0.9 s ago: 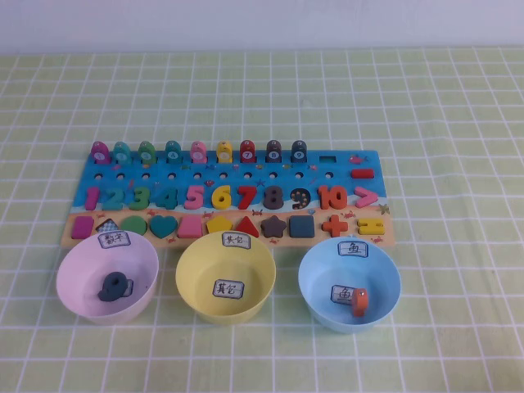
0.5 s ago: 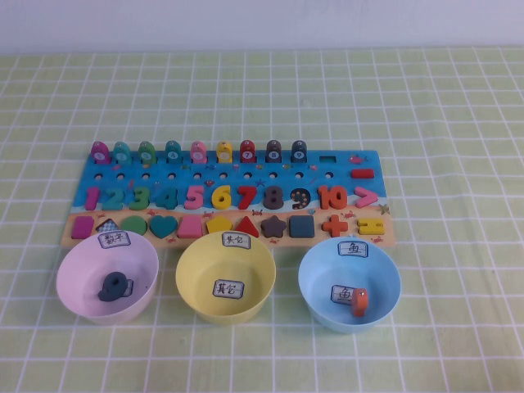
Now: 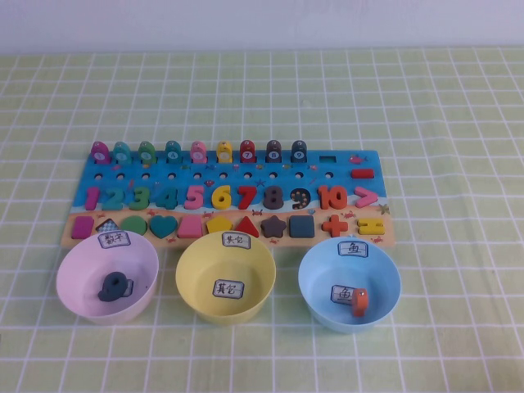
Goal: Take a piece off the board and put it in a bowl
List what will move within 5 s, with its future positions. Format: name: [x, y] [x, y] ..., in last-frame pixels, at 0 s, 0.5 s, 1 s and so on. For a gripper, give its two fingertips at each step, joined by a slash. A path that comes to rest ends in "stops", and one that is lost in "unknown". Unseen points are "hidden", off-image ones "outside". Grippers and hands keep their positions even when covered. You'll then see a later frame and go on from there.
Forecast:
robot's left gripper: outside outside outside outside [59, 121]/[59, 121] [76, 156]/[79, 157] [55, 225]/[59, 226] [59, 197]/[92, 206] [68, 221]/[92, 226] [70, 217]/[94, 220] [70, 217]/[94, 220]

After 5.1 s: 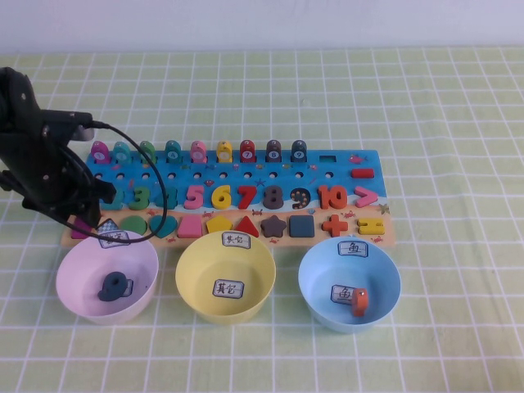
magenta rectangular block: [83, 227] [83, 227] [96, 207] [109, 187] [209, 218] [242, 268] [231, 269] stops
robot's left gripper: [70, 218]/[93, 221] [71, 223]/[90, 226] [74, 221]/[88, 223] [58, 177]/[73, 179] [226, 207]/[238, 218] [245, 260]/[256, 270] [222, 233]/[246, 257] [183, 164]/[183, 164] [58, 263]/[58, 264] outside [16, 299]/[16, 299]

